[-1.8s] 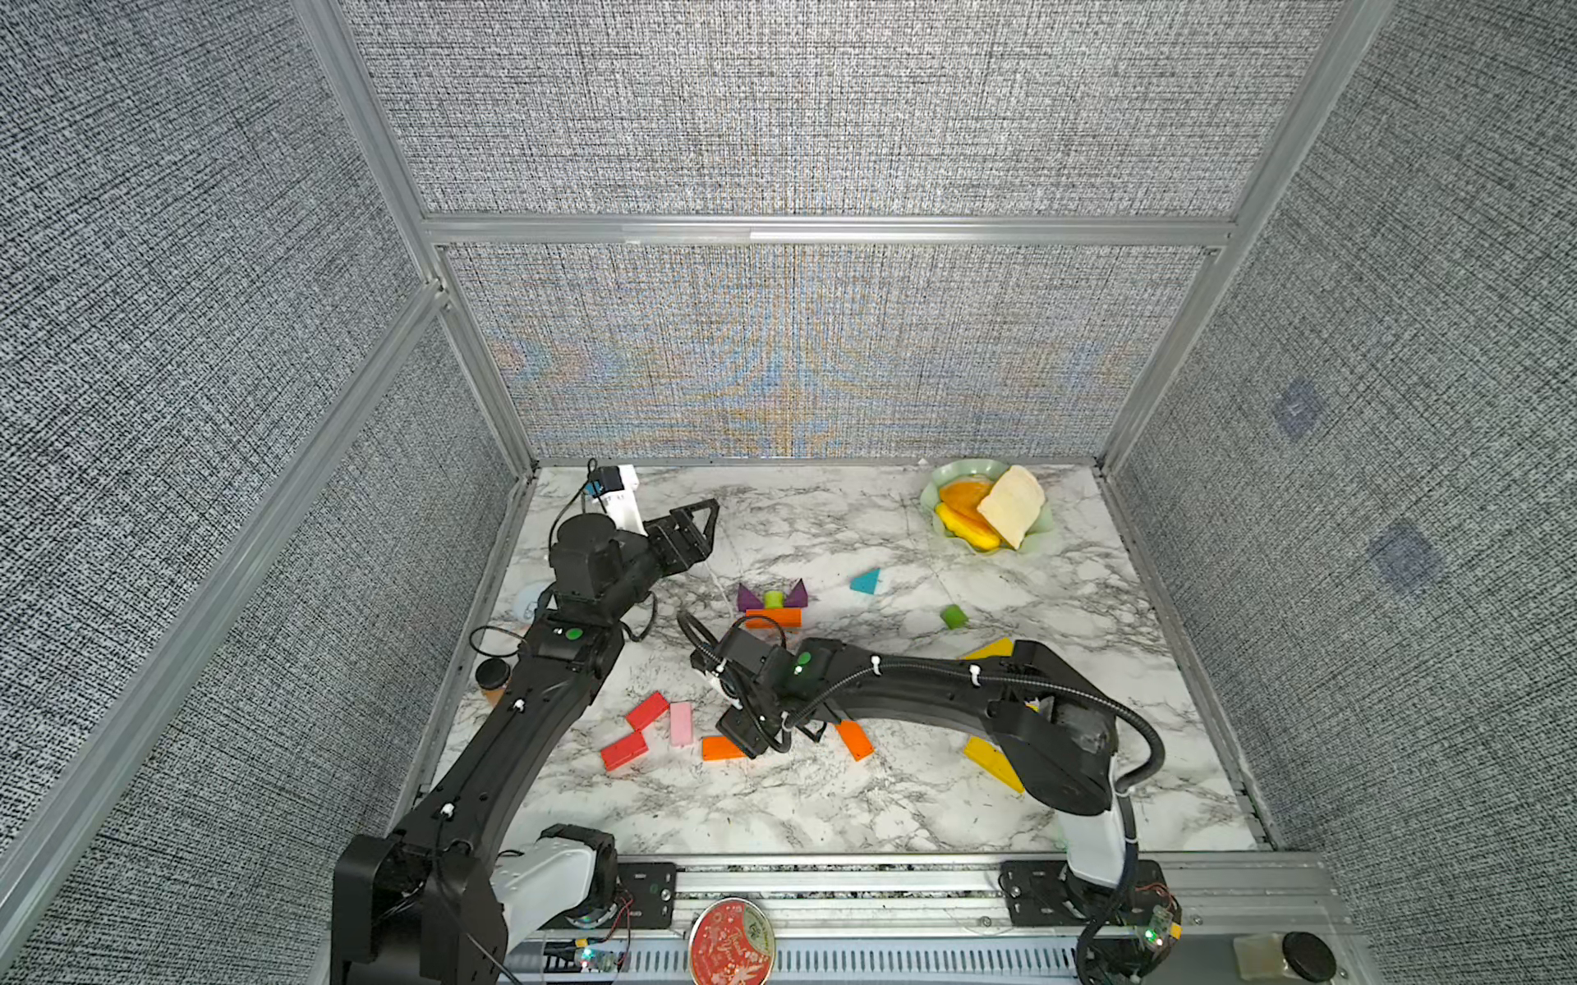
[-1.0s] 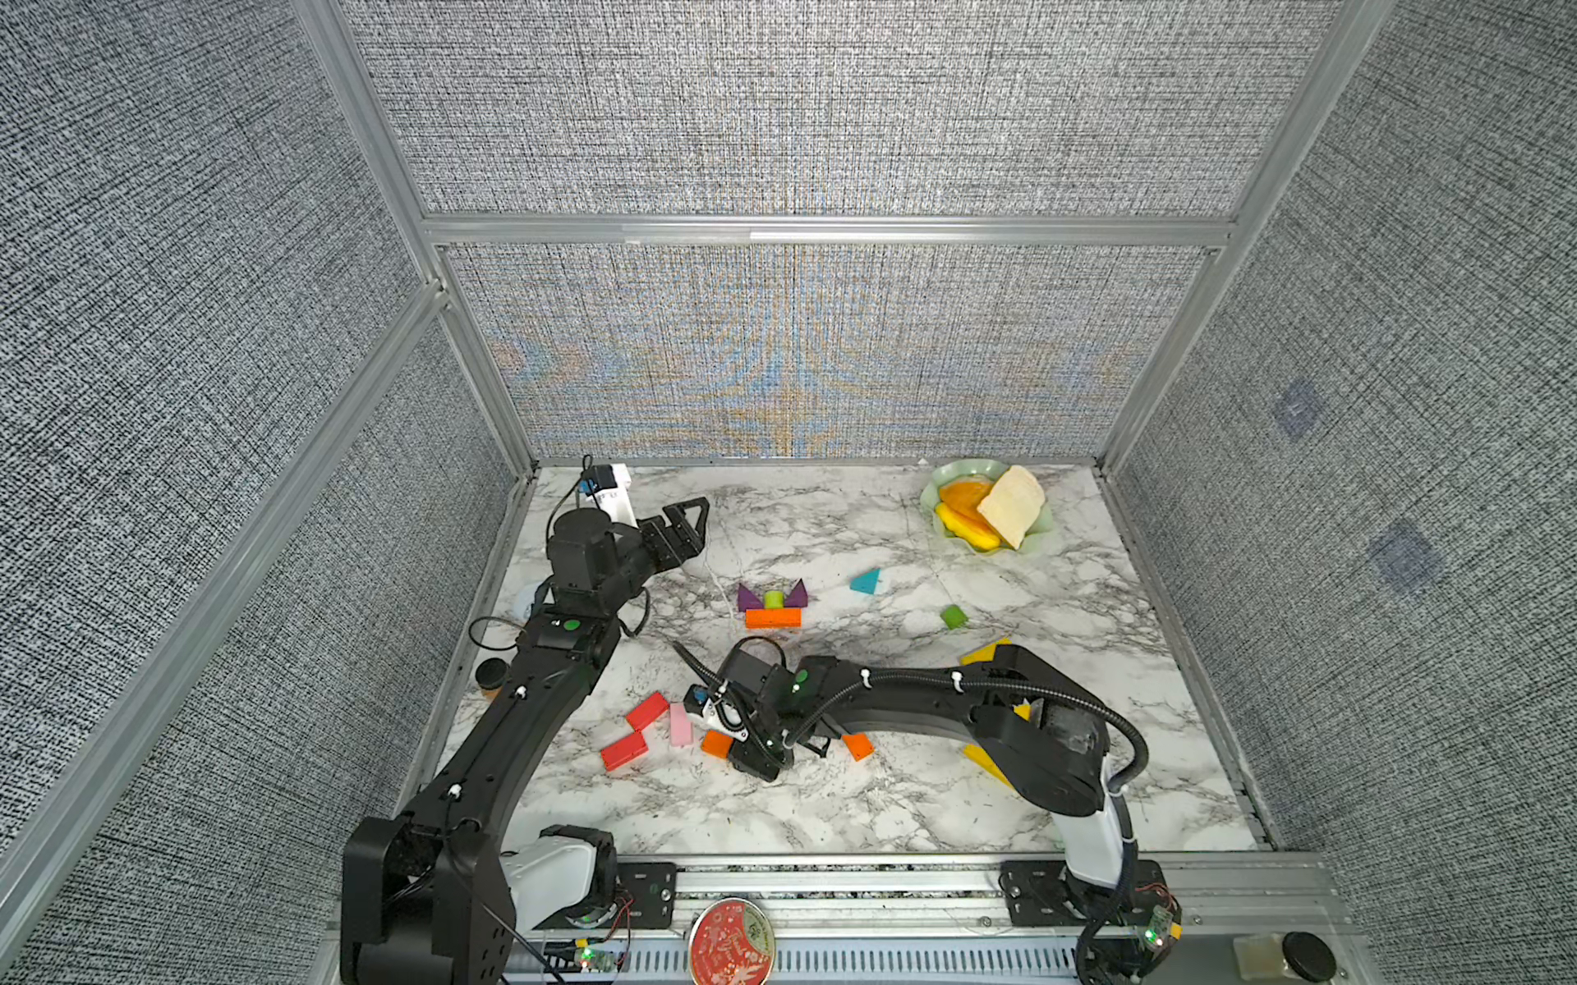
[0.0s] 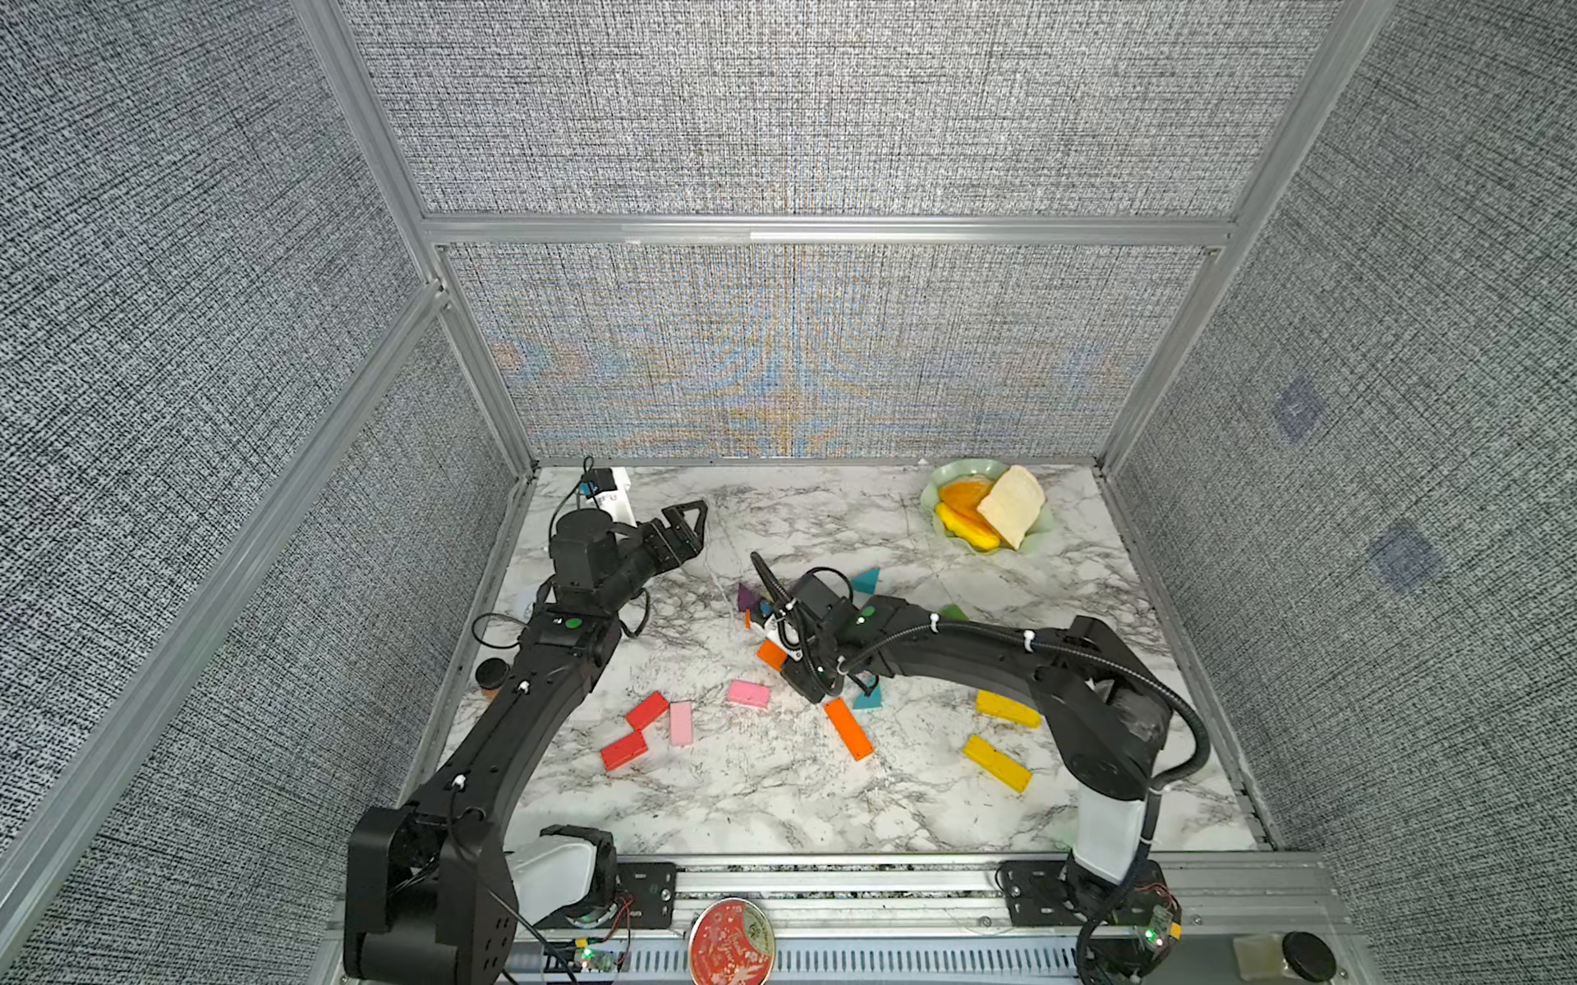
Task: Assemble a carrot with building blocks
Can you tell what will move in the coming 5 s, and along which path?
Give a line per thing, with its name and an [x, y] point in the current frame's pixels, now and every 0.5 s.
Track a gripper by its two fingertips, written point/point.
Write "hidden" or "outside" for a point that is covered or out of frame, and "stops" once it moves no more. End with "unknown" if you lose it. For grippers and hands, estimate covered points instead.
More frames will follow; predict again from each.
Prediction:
robot's right gripper: [788, 677]/[798, 664] [778, 667]/[788, 650] [796, 674]/[816, 645] [799, 657]/[820, 634] [790, 662]/[817, 635] [778, 657]/[807, 634] [774, 653]/[804, 634] [773, 646]/[803, 628] stops

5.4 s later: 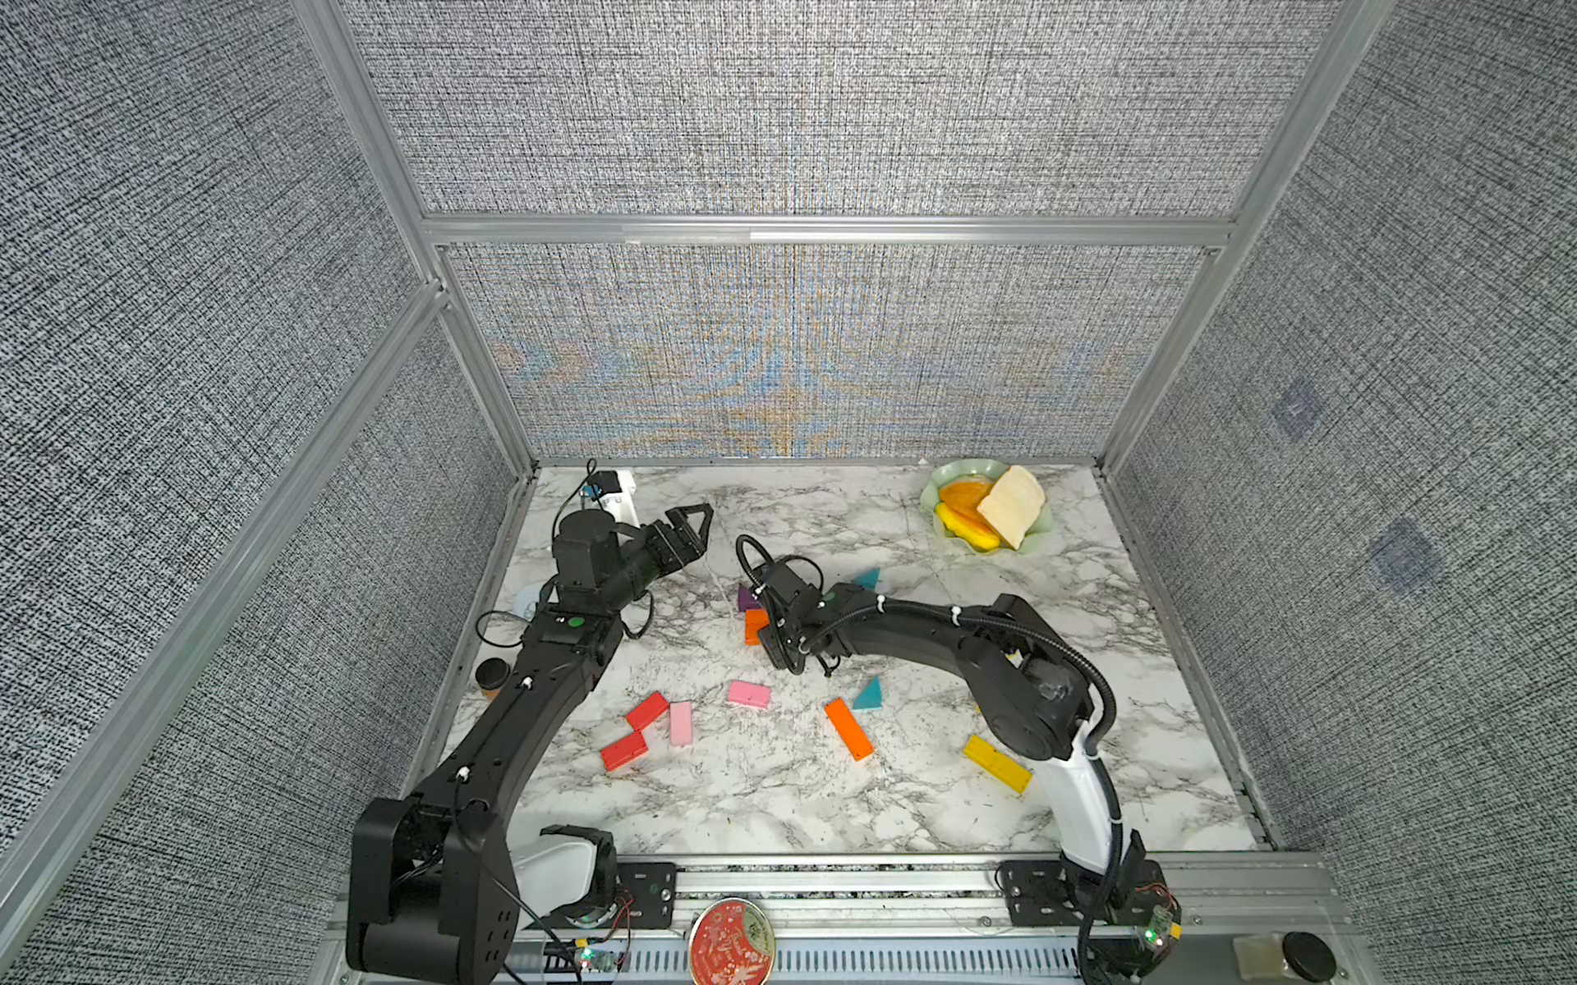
orange rectangular block: [848, 729] [848, 729] [848, 729] [845, 730] [832, 727] [792, 691] [768, 669] stops
robot's left gripper: [671, 526]/[709, 508] [672, 527]/[710, 509] [694, 534]/[729, 518] [719, 543]/[752, 528] [719, 542]/[752, 527] [706, 535]/[742, 521] [683, 531]/[721, 513] stops
robot's right gripper: [771, 641]/[801, 623] [776, 632]/[808, 612] [834, 697]/[864, 682] [837, 736]/[868, 720] [828, 734]/[842, 725] [796, 700]/[808, 689] [764, 679]/[773, 665] [764, 689]/[778, 662] [780, 693]/[801, 666] [787, 682]/[811, 664] [773, 682]/[808, 657]

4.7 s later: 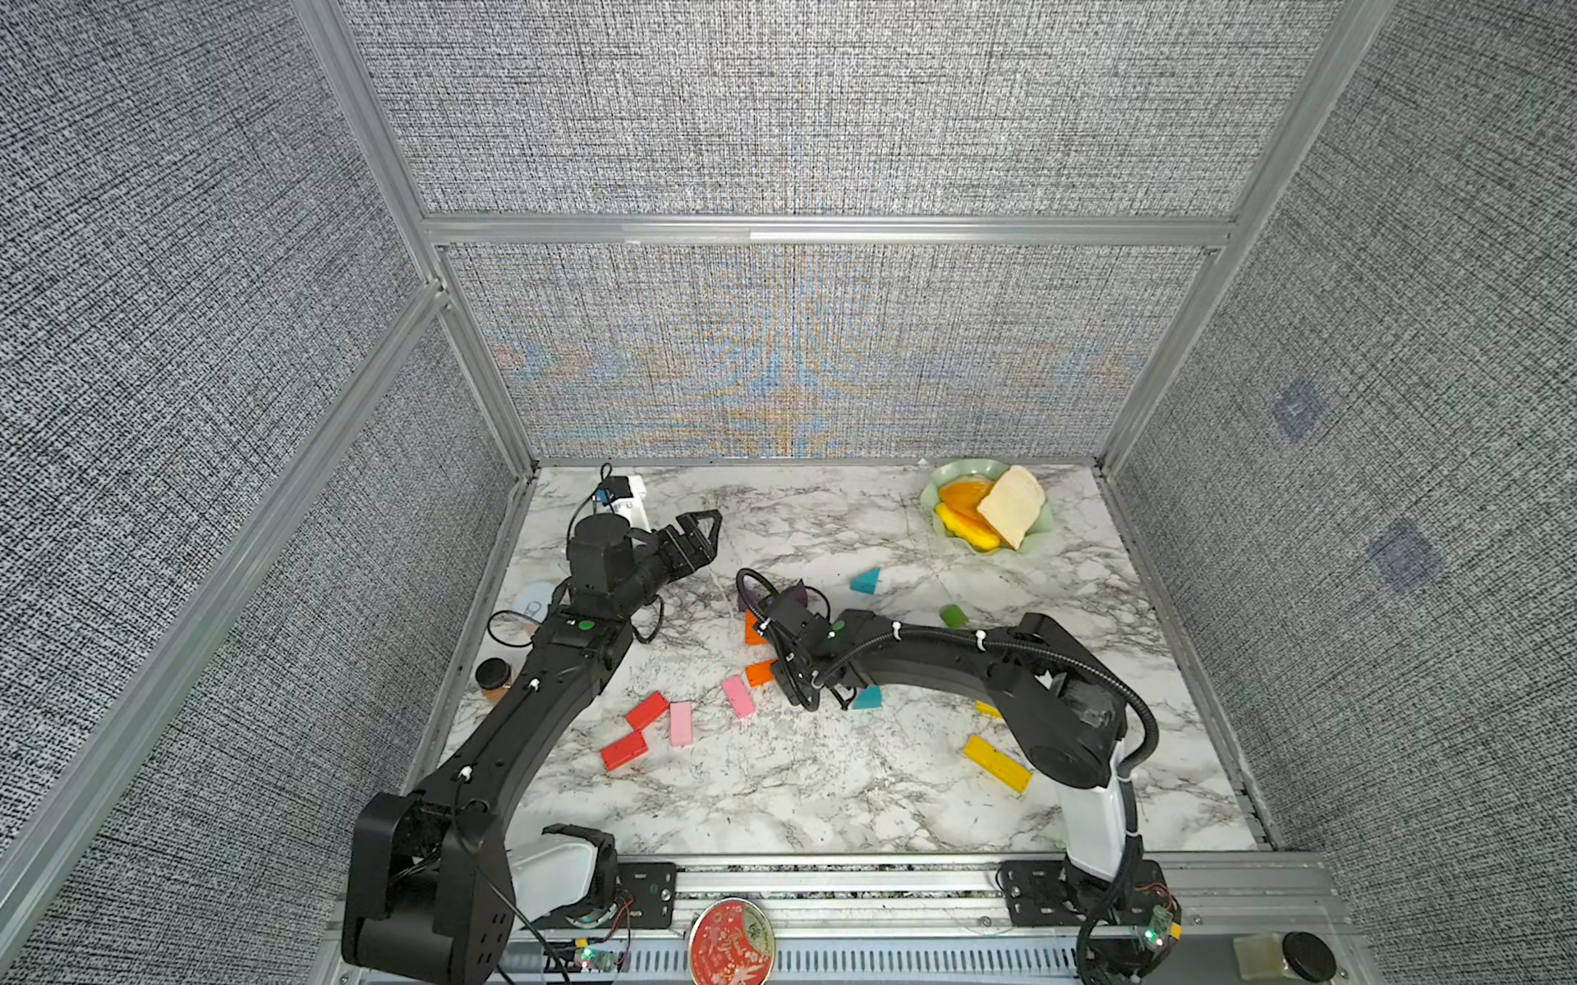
robot's right gripper: [785, 675]/[809, 658] [766, 678]/[805, 652] [767, 672]/[806, 648] [775, 665]/[813, 639] [783, 676]/[809, 657] [782, 665]/[802, 653] [771, 670]/[810, 646] [747, 665]/[793, 635] [740, 663]/[788, 631] [743, 657]/[792, 626] [755, 662]/[803, 628]

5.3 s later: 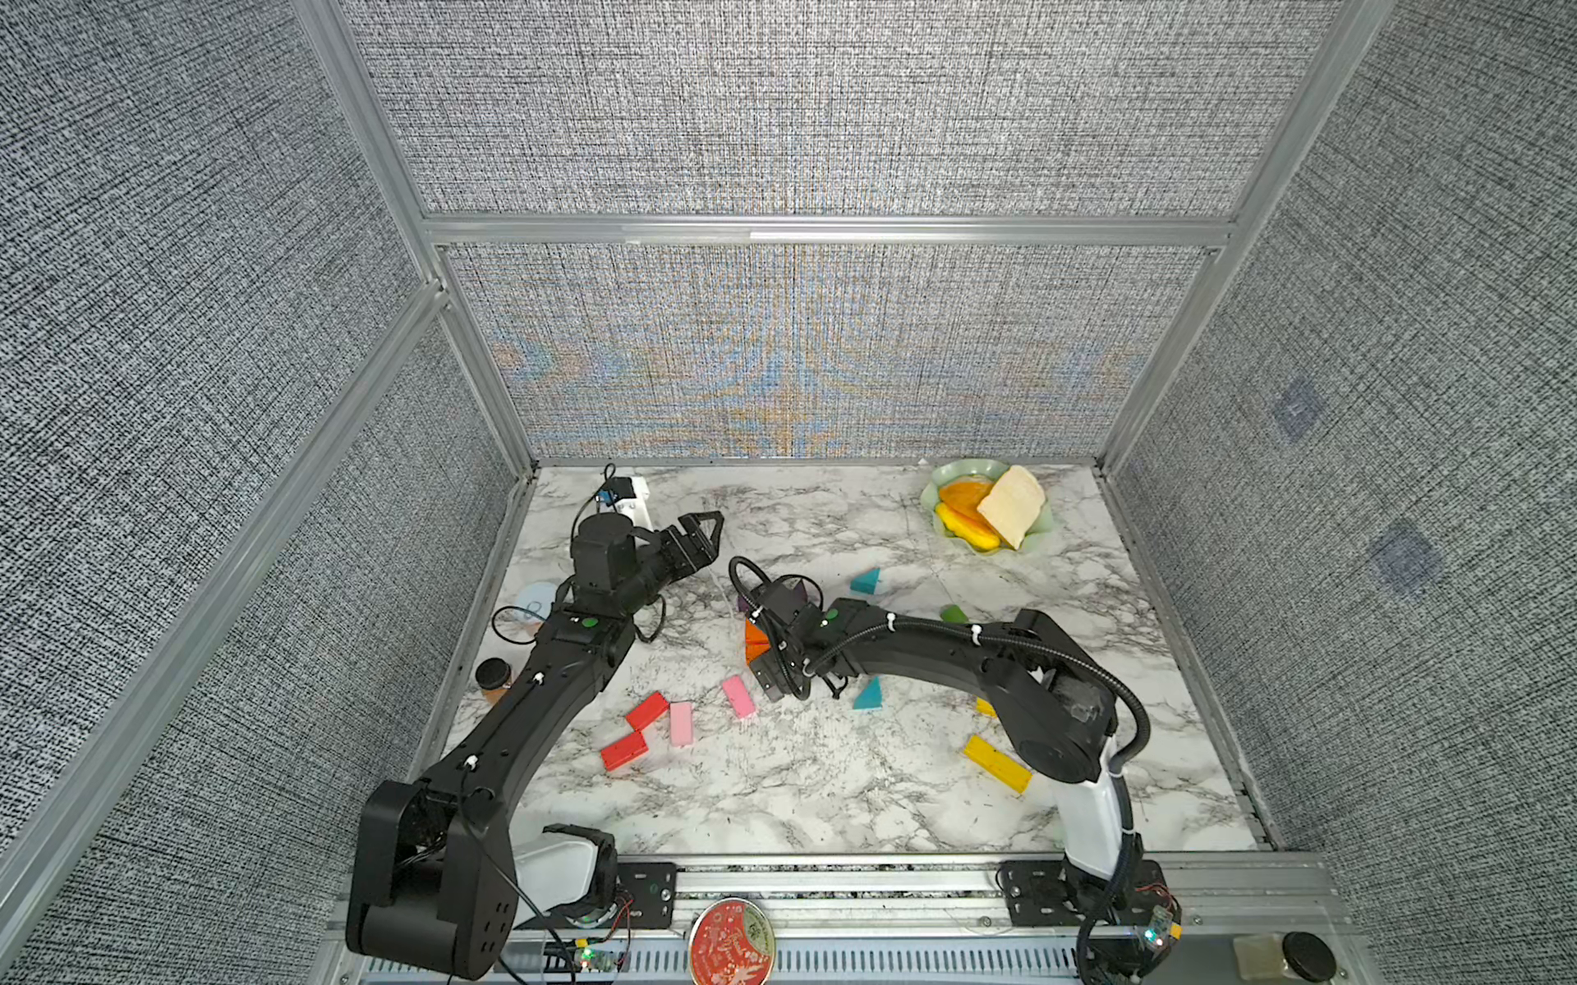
robot's right gripper: [767, 670]/[814, 638] [770, 661]/[817, 631] [769, 657]/[816, 627] [762, 665]/[809, 639] [753, 669]/[798, 647] [760, 665]/[806, 642] [767, 660]/[814, 637] [772, 659]/[819, 636] [750, 655]/[802, 627] [735, 644]/[787, 618] [739, 651]/[789, 624]

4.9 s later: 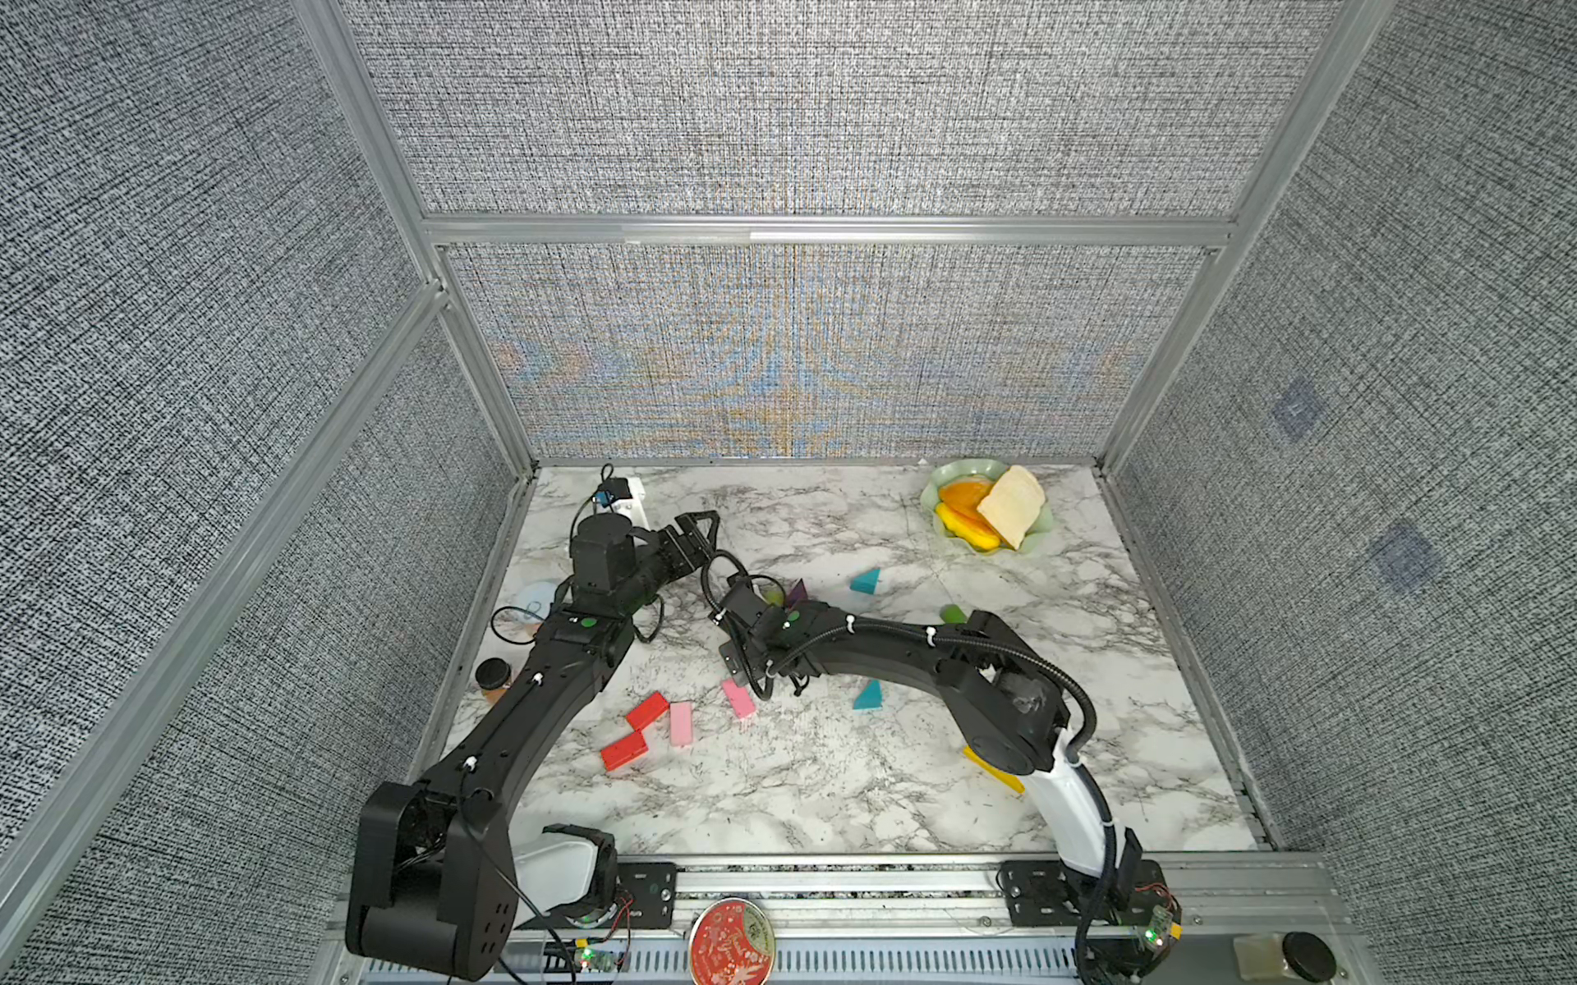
pink rectangular block: [739, 697] [739, 697] [739, 697] hidden hidden hidden [779, 677] [779, 673] [775, 670] [774, 670] hidden
robot's left gripper: [679, 535]/[717, 516] [680, 535]/[718, 516] [666, 534]/[706, 513] [606, 544]/[650, 511] [615, 547]/[658, 516] [677, 547]/[711, 523] stops
robot's right gripper: [737, 651]/[788, 623] [738, 651]/[789, 623] [726, 685]/[755, 662] [728, 703]/[743, 691] [777, 712]/[789, 701] [771, 699]/[781, 688] [779, 701]/[803, 675] [795, 699]/[820, 678] [790, 686]/[813, 669] [790, 680]/[816, 661] [777, 683]/[807, 661]

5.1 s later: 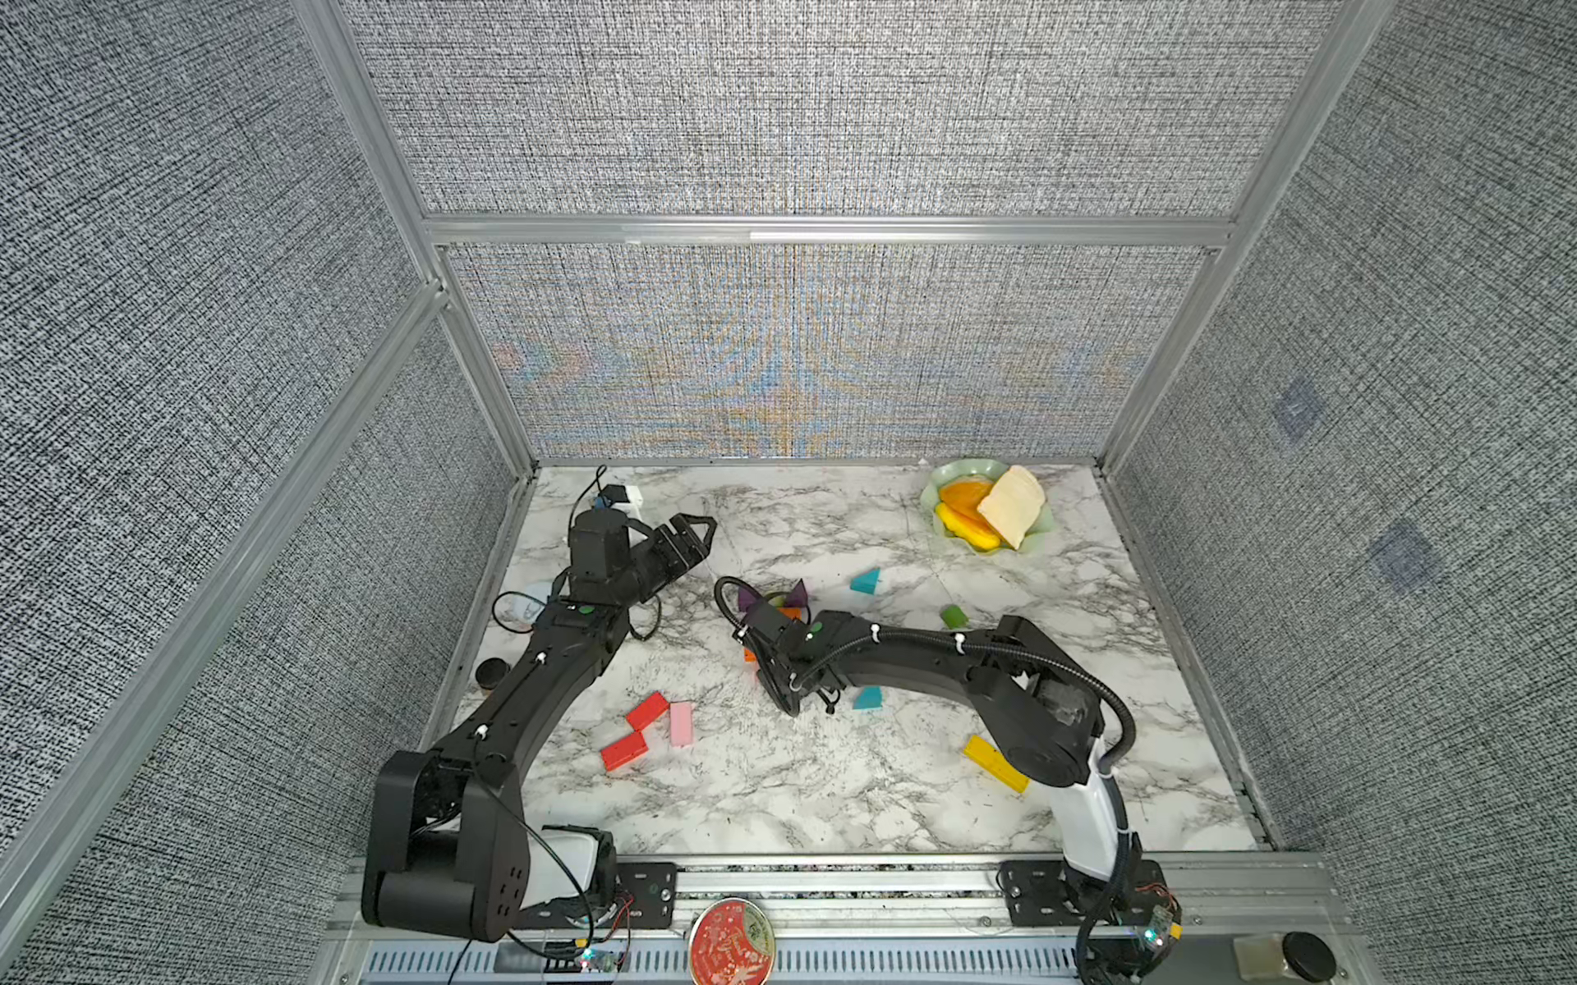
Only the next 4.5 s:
robot's left gripper: [681, 546]/[713, 522] [681, 547]/[713, 522] [681, 547]/[713, 522] [681, 547]/[713, 522] [552, 532]/[597, 494] [531, 544]/[577, 503] [543, 543]/[587, 504] [600, 532]/[636, 503] [654, 542]/[682, 515] [672, 544]/[697, 517]
robot's right gripper: [777, 681]/[807, 659] [778, 677]/[809, 655] [777, 675]/[808, 652] [773, 672]/[806, 649] [687, 713]/[709, 696] [667, 727]/[699, 703] [692, 721]/[705, 711] [775, 718]/[787, 708] [781, 719]/[791, 707] [777, 713]/[803, 683]

